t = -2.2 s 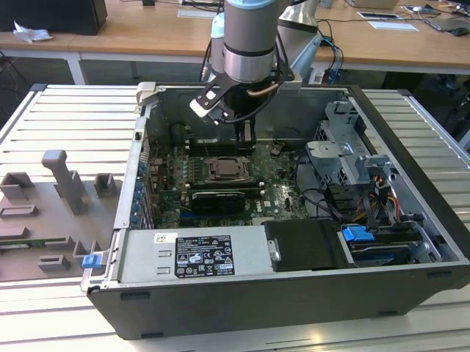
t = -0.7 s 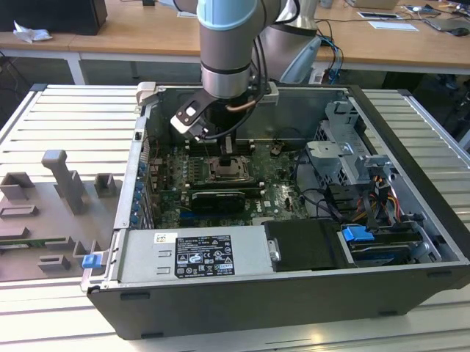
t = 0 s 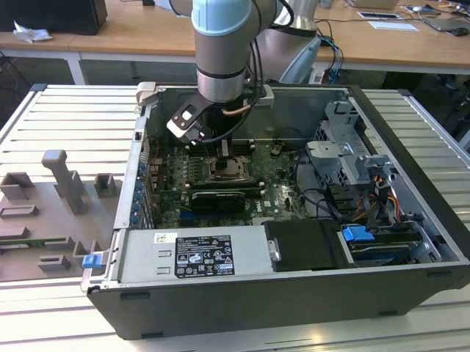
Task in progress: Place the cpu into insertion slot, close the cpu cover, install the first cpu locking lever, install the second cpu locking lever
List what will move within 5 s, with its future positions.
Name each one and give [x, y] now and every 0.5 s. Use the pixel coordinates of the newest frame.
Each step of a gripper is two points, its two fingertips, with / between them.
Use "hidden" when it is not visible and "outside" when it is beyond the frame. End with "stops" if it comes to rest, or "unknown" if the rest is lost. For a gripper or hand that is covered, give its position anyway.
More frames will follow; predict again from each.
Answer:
gripper: [222, 169]/[222, 168] [224, 171]/[224, 171] [228, 170]/[228, 169] [224, 169]/[224, 168] [224, 168]/[224, 168] [224, 169]/[224, 168] [229, 170]/[229, 169] [231, 164]/[231, 164] [231, 163]/[231, 163] [231, 160]/[231, 160] [231, 157]/[231, 157]

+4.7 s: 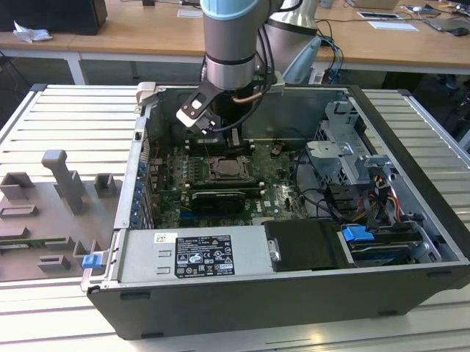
gripper: [231, 159]/[231, 159] [232, 155]/[232, 155] [232, 149]/[232, 149] [232, 142]/[232, 142] [231, 142]/[231, 142] stops

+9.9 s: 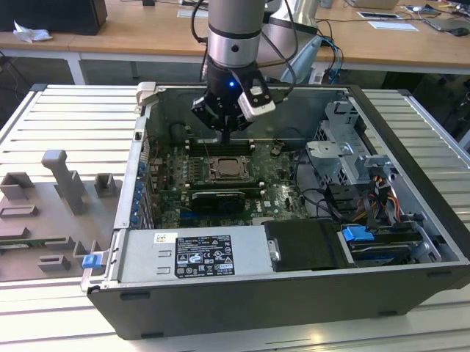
gripper: [225, 146]/[225, 146] [225, 146]/[225, 146] [220, 146]/[220, 146] [210, 147]/[210, 147] [207, 147]/[207, 147] [203, 147]/[203, 147] [202, 147]/[201, 147] [199, 146]/[199, 146] [194, 146]/[194, 146] [189, 144]/[189, 144] [186, 143]/[186, 143]

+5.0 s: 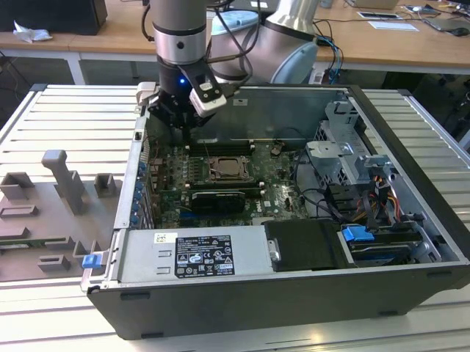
gripper: [186, 143]/[186, 143] [185, 142]/[184, 142] [187, 141]/[187, 141] [192, 141]/[192, 141] [193, 141]/[193, 141] [196, 141]/[196, 141] [198, 141]/[198, 141] [200, 141]/[199, 141] stops

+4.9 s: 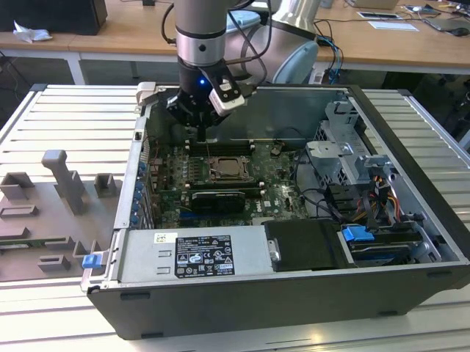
metal cpu locking lever: [208, 148] [217, 149] [225, 150] stops
gripper: [202, 142]/[201, 142] [209, 143]/[208, 143] [214, 143]/[213, 143] [217, 144]/[216, 144] [219, 144]/[219, 144] [222, 144]/[222, 144] [223, 141]/[223, 141] [224, 143]/[224, 143] stops

